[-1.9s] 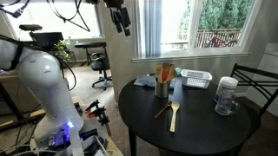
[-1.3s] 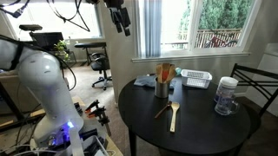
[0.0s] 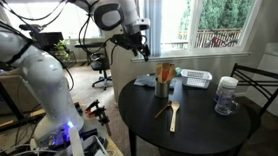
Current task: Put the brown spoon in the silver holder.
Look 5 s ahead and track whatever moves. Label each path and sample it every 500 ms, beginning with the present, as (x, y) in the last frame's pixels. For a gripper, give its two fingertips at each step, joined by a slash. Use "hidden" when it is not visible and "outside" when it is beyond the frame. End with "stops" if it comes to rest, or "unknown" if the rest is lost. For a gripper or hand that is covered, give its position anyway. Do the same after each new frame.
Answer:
gripper: (146, 61)/(137, 56) (147, 71)/(138, 64) (147, 76)/(138, 69) (148, 77)/(140, 71) (149, 87)/(141, 81) (156, 90)/(147, 85) (161, 104)/(152, 99) (164, 111)/(155, 106) (166, 112)/(158, 107) (166, 111)/(161, 109) (165, 110)/(164, 109)

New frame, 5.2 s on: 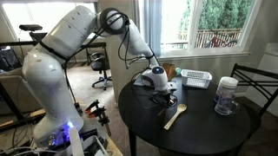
brown wooden spoon: (168, 107) (177, 91) (178, 74) (175, 67) (171, 64) (170, 61) (168, 62) (166, 63) (164, 64) (169, 65) (172, 64)
gripper: (168, 108)/(167, 107) (177, 92)/(176, 92) (177, 76)/(176, 76) (177, 66)/(176, 67) (171, 65)/(170, 66) (172, 61)/(171, 61) (172, 65)/(171, 66) (168, 65)/(167, 65) (163, 64)/(162, 65) (170, 66)/(169, 66) (173, 66)/(173, 67)

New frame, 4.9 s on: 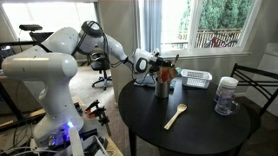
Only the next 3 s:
brown wooden spoon: (173, 64) (169, 65) (168, 69) (166, 74) stops
gripper: (174, 66)/(173, 67) (169, 67)/(169, 67) (168, 67)/(166, 68) (168, 68)/(164, 69) (166, 65)/(160, 67) (164, 64)/(158, 65) (160, 69)/(153, 69)

